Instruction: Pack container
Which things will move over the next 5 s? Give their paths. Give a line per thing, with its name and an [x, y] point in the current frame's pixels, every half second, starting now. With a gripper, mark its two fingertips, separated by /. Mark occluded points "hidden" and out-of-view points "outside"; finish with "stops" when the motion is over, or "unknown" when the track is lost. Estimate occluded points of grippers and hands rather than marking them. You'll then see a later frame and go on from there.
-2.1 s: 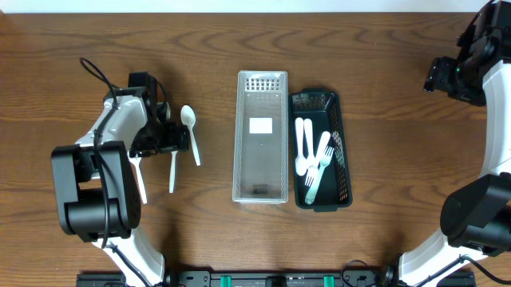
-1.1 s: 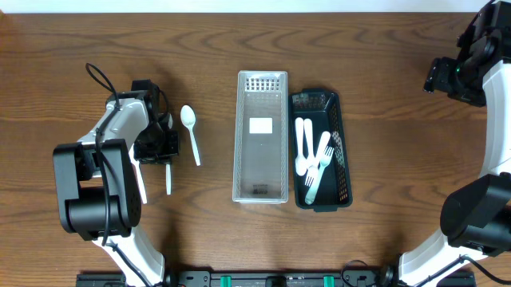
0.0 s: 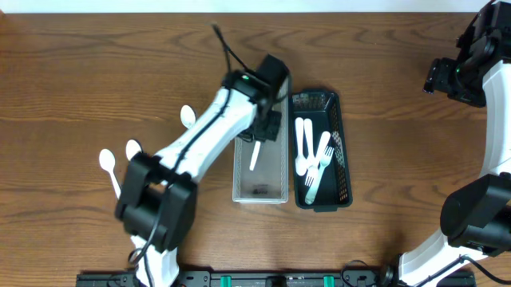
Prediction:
white plastic spoon: [191, 134] [191, 134] [191, 134] [191, 134] [188, 136] [196, 128] [247, 106] [259, 124] [258, 129] [256, 127] [255, 125]
robot's left gripper: [260, 137]/[261, 137] [228, 111]/[252, 116] [157, 108]/[189, 103] [171, 133]/[199, 129] [182, 136]/[189, 134] [190, 134]/[192, 134] [261, 109]/[262, 110] [252, 125]/[263, 127] [178, 104]/[210, 103] [87, 134]/[118, 118] [116, 167]/[144, 154]

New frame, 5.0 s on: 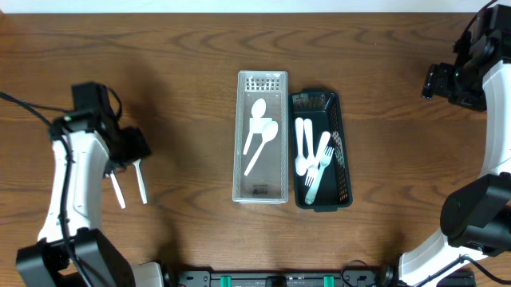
white plastic spoon: [137, 171] [138, 171] [141, 171] [145, 168] [146, 159] [185, 154] [223, 150] [262, 146] stops
robot's left gripper: [116, 167]/[144, 154] [130, 176]/[155, 165] [141, 173]/[150, 170] [144, 173]/[147, 171] [147, 160]/[149, 160] [236, 120]/[239, 120] [254, 137]/[263, 138] [199, 117]/[221, 116] [64, 152]/[88, 134] [87, 184]/[108, 166] [97, 182]/[122, 166]

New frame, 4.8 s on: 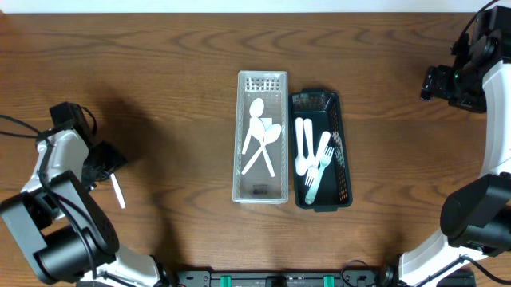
white plastic spoon: [113, 177] [113, 177] [114, 177] [117, 175] [135, 170] [204, 126] [252, 148] [255, 163] stops
robot's left gripper: [96, 184]/[118, 167] [104, 180]/[126, 166] [112, 175]/[123, 168] [115, 172]/[120, 169] [133, 167]/[135, 166] [219, 112]/[222, 112] [252, 131]/[261, 133] [206, 88]/[246, 93] [128, 62]/[172, 54] [105, 89]/[152, 78] [122, 154]/[163, 143]
robot's right gripper: [423, 96]/[458, 104] [423, 96]/[458, 105] [422, 97]/[457, 106] [422, 98]/[457, 107] [422, 98]/[457, 106] [422, 96]/[458, 105] [422, 96]/[458, 105] [422, 82]/[460, 90] [396, 20]/[440, 24] [398, 48]/[444, 51] [387, 106]/[429, 110]

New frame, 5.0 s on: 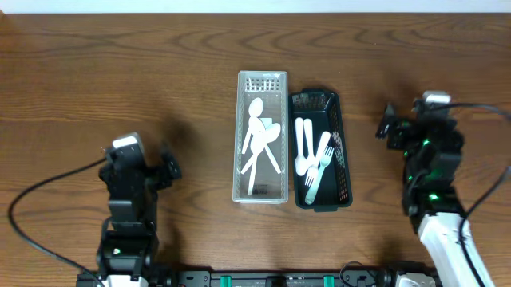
robot's left gripper: [122, 154]/[163, 143] [124, 163]/[165, 152] [119, 165]/[161, 153] [119, 165]/[161, 154] [119, 165]/[161, 154] [119, 165]/[161, 154] [119, 165]/[161, 154] [119, 165]/[161, 154] [123, 175]/[165, 166] [140, 158]/[183, 159] [149, 160]/[191, 165]
robot's right gripper: [387, 106]/[429, 110] [391, 120]/[435, 125] [391, 133]/[436, 138] [381, 167]/[424, 171] [385, 194]/[431, 198] [385, 152]/[431, 154] [373, 159]/[417, 159] stops

